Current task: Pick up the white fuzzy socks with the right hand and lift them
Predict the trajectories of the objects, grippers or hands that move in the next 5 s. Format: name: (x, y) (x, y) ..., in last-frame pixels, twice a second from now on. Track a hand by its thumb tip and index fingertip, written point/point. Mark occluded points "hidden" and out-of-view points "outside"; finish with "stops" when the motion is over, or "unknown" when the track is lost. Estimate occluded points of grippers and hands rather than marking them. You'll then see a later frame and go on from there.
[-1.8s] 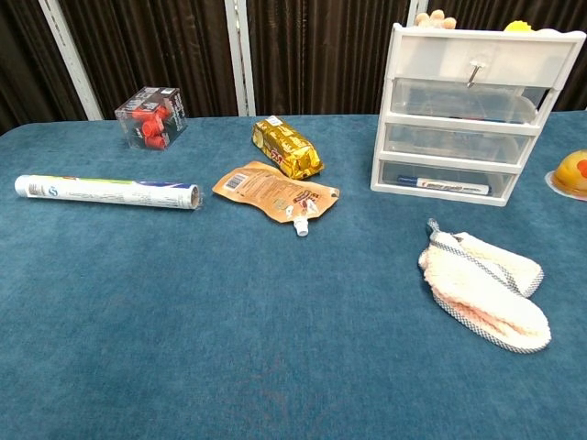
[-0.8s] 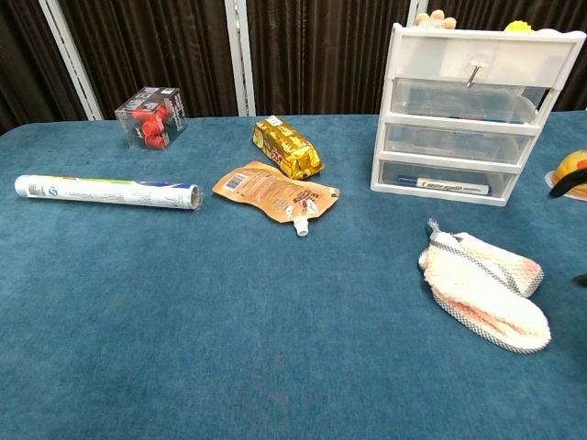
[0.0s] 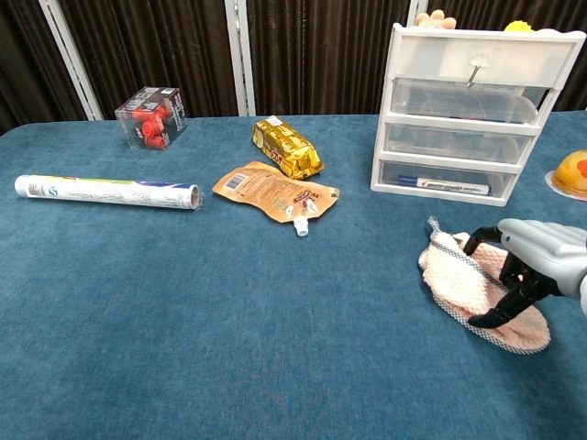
white fuzzy socks: (484, 289) (469, 286) (455, 200) (466, 138) (485, 111) (488, 107) (488, 121) (490, 127) (489, 117) (481, 112) (475, 114)
right robot hand: (471, 321)/(467, 252) (456, 281)/(455, 247) (452, 193)/(457, 156) (466, 133)/(476, 92) (484, 106)/(496, 63) (486, 101)/(499, 60) (486, 117)/(497, 77) (488, 123)/(500, 83) (488, 112)/(500, 72) (481, 108)/(492, 67) (475, 111)/(486, 70)

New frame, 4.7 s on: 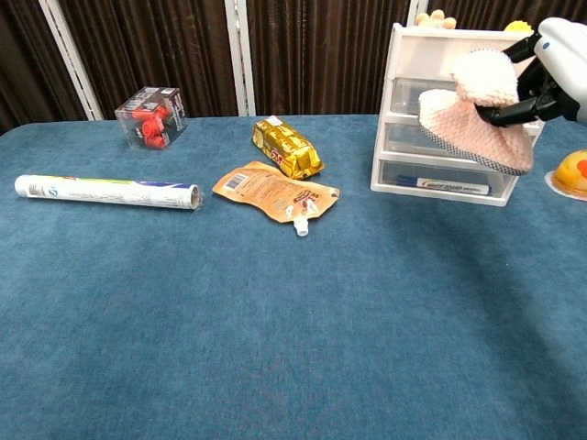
white fuzzy socks: (477, 114) (474, 115) (470, 127) (466, 148) (475, 124) (484, 107) (488, 111) (492, 102) (501, 125) (494, 179) (486, 242)
right robot hand: (477, 110)/(488, 69) (474, 111)/(485, 70) (468, 125)/(476, 83) (464, 145)/(468, 104) (473, 121)/(480, 78) (484, 102)/(493, 60) (487, 107)/(496, 64) (492, 97)/(503, 54) (502, 120)/(512, 77) (497, 174)/(504, 133) (531, 236)/(522, 178)

